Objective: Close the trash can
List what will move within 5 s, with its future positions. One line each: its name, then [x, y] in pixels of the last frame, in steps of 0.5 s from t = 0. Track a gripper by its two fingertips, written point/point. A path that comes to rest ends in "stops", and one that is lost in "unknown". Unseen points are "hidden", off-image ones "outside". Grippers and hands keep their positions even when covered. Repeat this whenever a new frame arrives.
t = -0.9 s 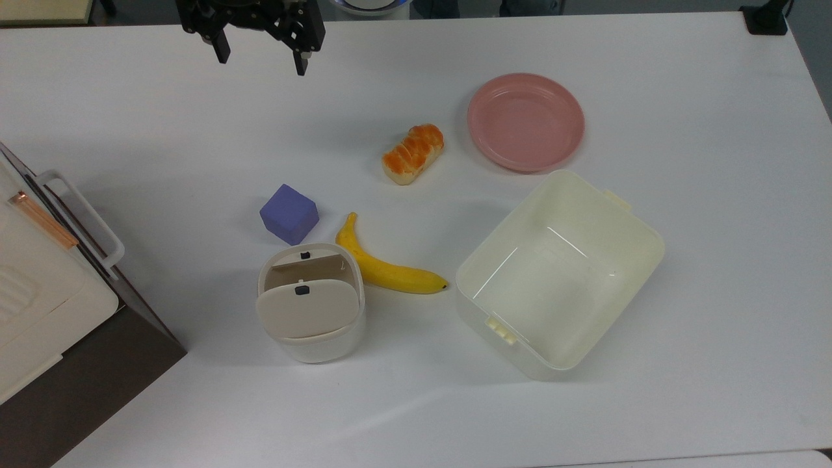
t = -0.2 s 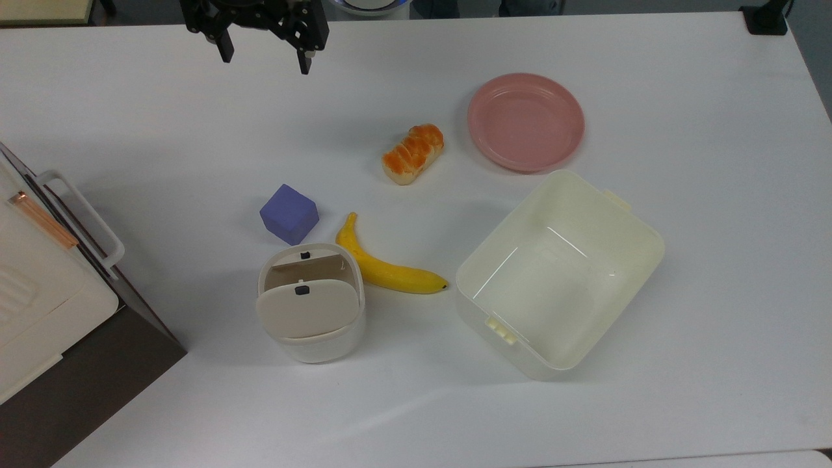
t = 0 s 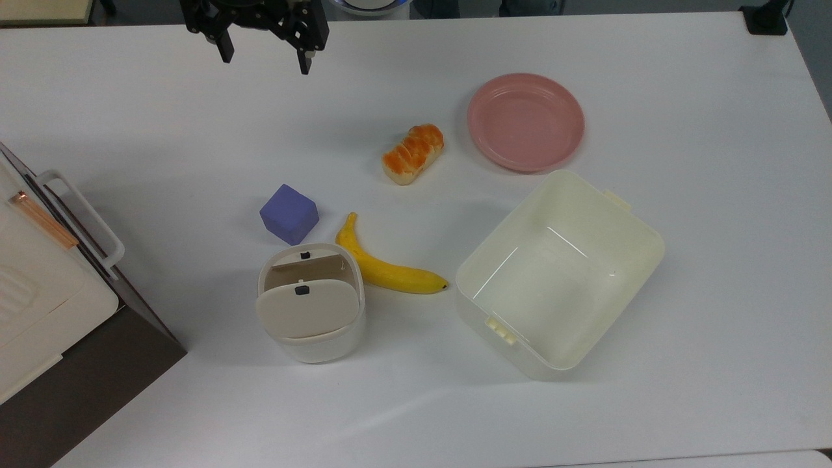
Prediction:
gripper: [234, 60]/[304, 70] [236, 60]/[306, 70] [239, 61]/[310, 70] [212, 77]/[281, 90] [204, 81]/[272, 94] [229, 81]/[298, 91] [243, 83]/[313, 92] [259, 143]/[301, 147] [299, 247]/[300, 247] [300, 305]/[301, 305] [320, 295]/[321, 295]

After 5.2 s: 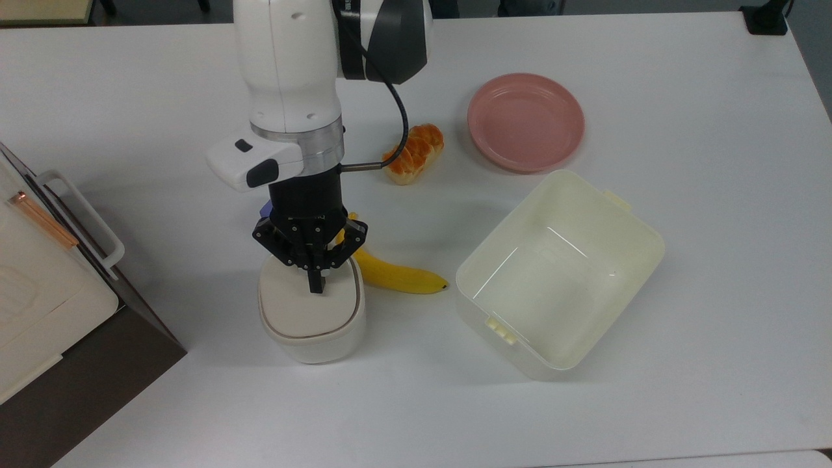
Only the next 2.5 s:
gripper: [318, 290]/[319, 290] [297, 286]/[298, 286] [298, 285]/[298, 285] [299, 285]/[300, 285] [284, 261]/[285, 261] [268, 87]/[313, 90]

